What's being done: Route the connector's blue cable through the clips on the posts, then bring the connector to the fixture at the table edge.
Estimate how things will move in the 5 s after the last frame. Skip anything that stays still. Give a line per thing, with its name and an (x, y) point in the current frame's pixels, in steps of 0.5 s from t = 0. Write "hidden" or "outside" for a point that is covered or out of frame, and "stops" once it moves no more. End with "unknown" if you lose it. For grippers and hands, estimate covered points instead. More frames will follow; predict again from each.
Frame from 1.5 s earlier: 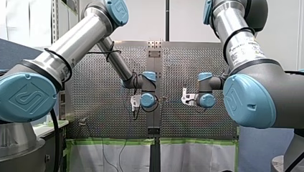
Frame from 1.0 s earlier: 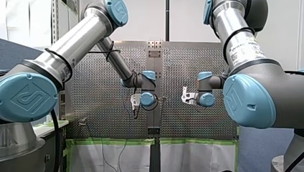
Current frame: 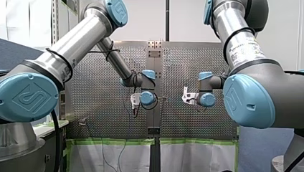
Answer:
robot's left gripper: (152, 98) (153, 102) (152, 101) (152, 97) (152, 96) (153, 96) (152, 96) (154, 97) (156, 96) (157, 98) (159, 101)

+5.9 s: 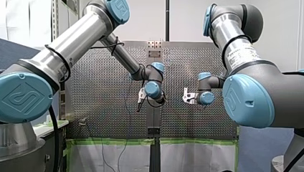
robot's left gripper: (162, 100) (165, 100) (164, 99) (164, 99) (160, 92) (151, 87) (151, 84) (156, 79) (151, 74) (148, 75) (142, 76)

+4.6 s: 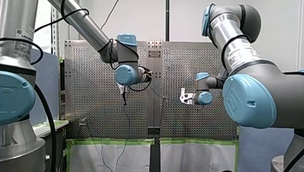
thin blue cable: (127, 113) (126, 113) (126, 113) (126, 113) (126, 112) (129, 109) (126, 108) (124, 107) (121, 105) stops
robot's left gripper: (148, 75) (140, 75) (131, 82) (128, 88) (128, 89) (124, 91) stops
robot's right gripper: (190, 100) (189, 100) (188, 100) (188, 100) (191, 98) (197, 91) (203, 83) (210, 70) (222, 58) (224, 64) (223, 69)

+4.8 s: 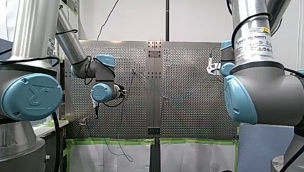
robot's right gripper: (223, 68) (226, 70) (234, 71) (228, 71) (222, 69) (225, 73) (228, 73) (228, 73) (225, 74) stops

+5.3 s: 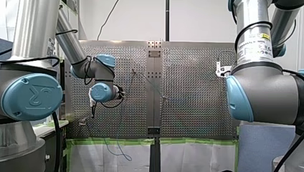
thin blue cable: (122, 102) (122, 102) (122, 102) (122, 102) (122, 102) (122, 102) (122, 102) (122, 102) (129, 100) (136, 99) (138, 99)
robot's right gripper: (224, 73) (225, 72) (224, 72) (224, 72) (224, 72) (225, 72) (227, 72) (229, 73) (232, 73) (234, 74) (227, 68)

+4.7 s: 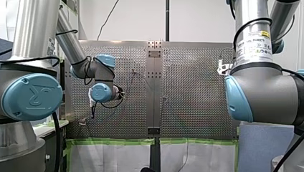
robot's right gripper: (232, 72) (223, 67) (215, 74) (207, 86) (198, 92) (191, 100) stops

